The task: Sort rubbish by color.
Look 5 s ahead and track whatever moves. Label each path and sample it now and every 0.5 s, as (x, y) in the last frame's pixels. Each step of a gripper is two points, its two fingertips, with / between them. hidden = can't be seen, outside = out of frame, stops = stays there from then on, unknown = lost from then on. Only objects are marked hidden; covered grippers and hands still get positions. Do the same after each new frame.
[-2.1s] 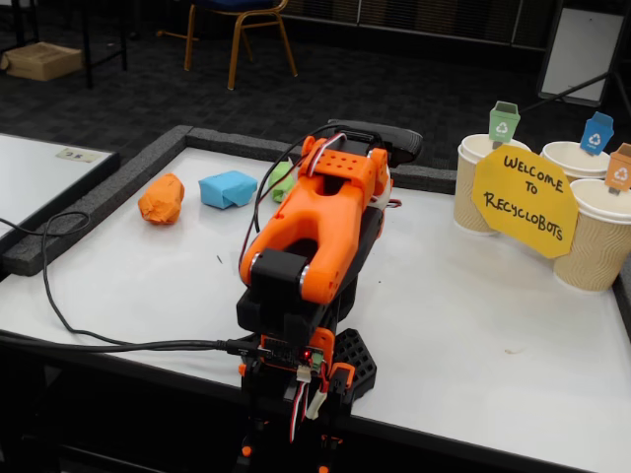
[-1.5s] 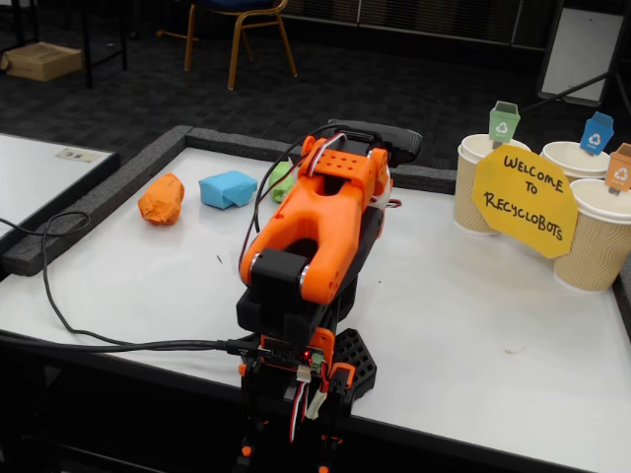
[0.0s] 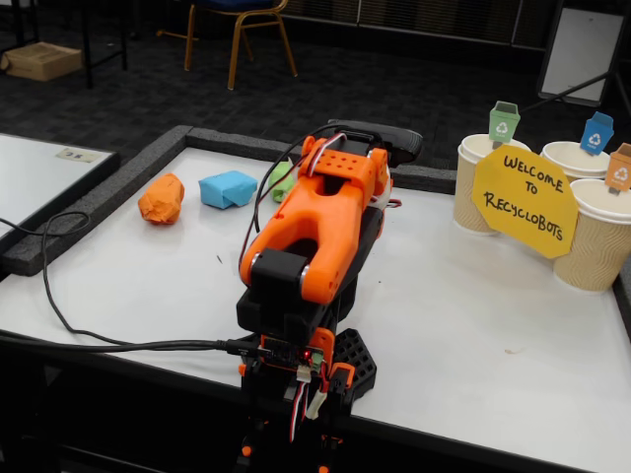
gripper: (366, 250)/(367, 248) (366, 250)/(367, 248) (366, 250)/(367, 248) (366, 250)/(366, 250) (366, 250)/(367, 249) (377, 206)/(378, 200) (318, 141)/(318, 130) (270, 153)/(267, 142) (279, 145)/(277, 132) (301, 173)/(300, 159) (305, 199)/(304, 186)

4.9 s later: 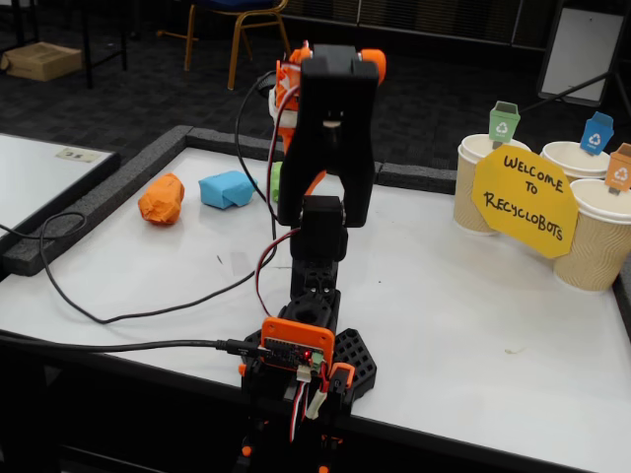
green crumpled paper: (287, 181) (285, 176) (284, 171) (283, 169) (286, 167) (300, 169) (312, 137) (310, 111) (305, 100) hidden (437, 119)
gripper: (306, 200)/(305, 187) (303, 194)/(302, 178) (303, 175)/(302, 155) (289, 185)/(287, 165) (291, 171)/(291, 166) (304, 168)/(304, 163) (322, 144)/(322, 139) (317, 124)/(317, 117) (314, 112)/(314, 105) (348, 112)/(349, 105) (435, 131)/(437, 124)

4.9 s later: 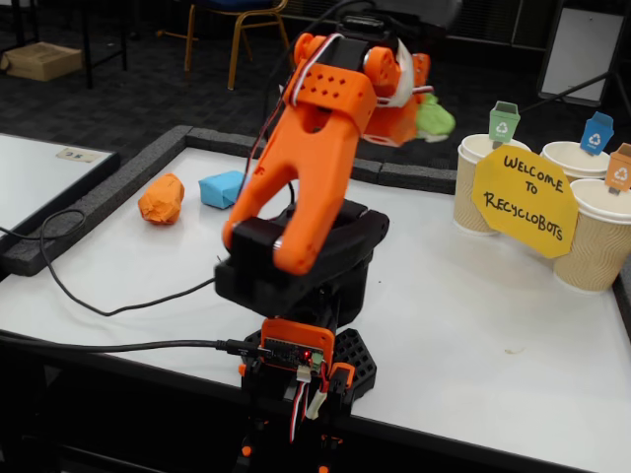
green crumpled paper: (429, 118) (469, 122) (463, 102) (456, 82) (461, 74) (479, 84) (510, 102) (506, 123) (505, 120) hidden hidden
gripper: (419, 129)/(421, 122) (462, 138)/(465, 131) (456, 140)/(459, 133) (447, 100)/(450, 92) (455, 91)/(458, 83) (469, 99)/(473, 92) (506, 110)/(510, 104) (500, 124)/(503, 120) (505, 119)/(508, 114) (503, 125)/(511, 112) (498, 123)/(498, 123)

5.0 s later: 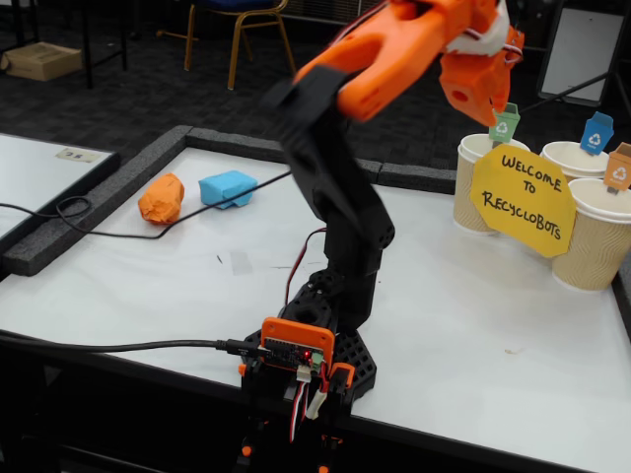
gripper: (499, 121)/(499, 121) (473, 108)/(473, 107) (463, 100)/(463, 100) (463, 101)/(463, 101) (396, 97)/(396, 96) (284, 97)/(284, 97) (260, 106)/(260, 106) (253, 136)/(253, 136) (244, 186)/(242, 181) (237, 197)/(230, 177) (257, 206)/(252, 185)

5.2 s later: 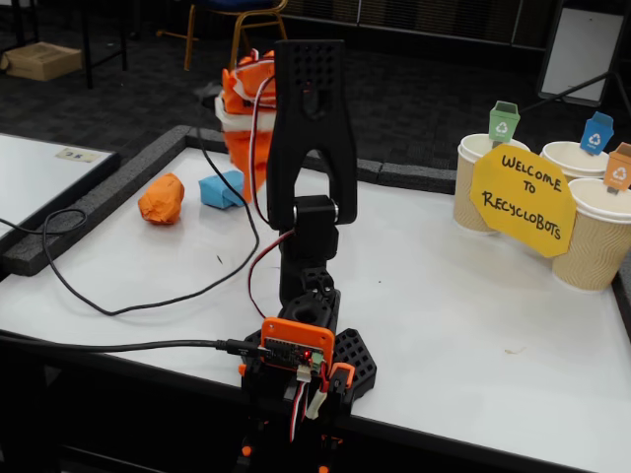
blue crumpled paper: (228, 189) (221, 186) (221, 183) (223, 183) (223, 183) (223, 183) (222, 183) (224, 184) (240, 164) (262, 128) (266, 94)
gripper: (250, 200)/(244, 179) (236, 193)/(231, 175) (234, 184)/(233, 181) (250, 148)/(250, 148) (253, 142)/(251, 133) (243, 174)/(237, 156) (234, 189)/(226, 166) (231, 193)/(229, 187) (237, 176)/(235, 171) (267, 140)/(266, 133) (276, 105)/(275, 97)

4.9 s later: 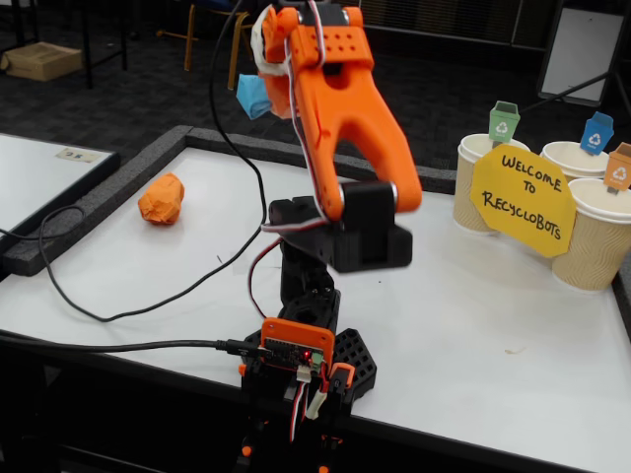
blue crumpled paper: (265, 96) (275, 90) (309, 87) (378, 89) (417, 96) (455, 103) (461, 89) (463, 75) (478, 82) (519, 96) (551, 103)
gripper: (275, 106)/(274, 99) (285, 95)/(285, 87) (315, 92)/(315, 84) (384, 92)/(386, 84) (441, 109)/(444, 101) (461, 116)/(465, 108) (465, 105)/(468, 96) (466, 82)/(469, 73) (477, 97)/(481, 89) (524, 109)/(528, 102) (558, 119)/(562, 113)

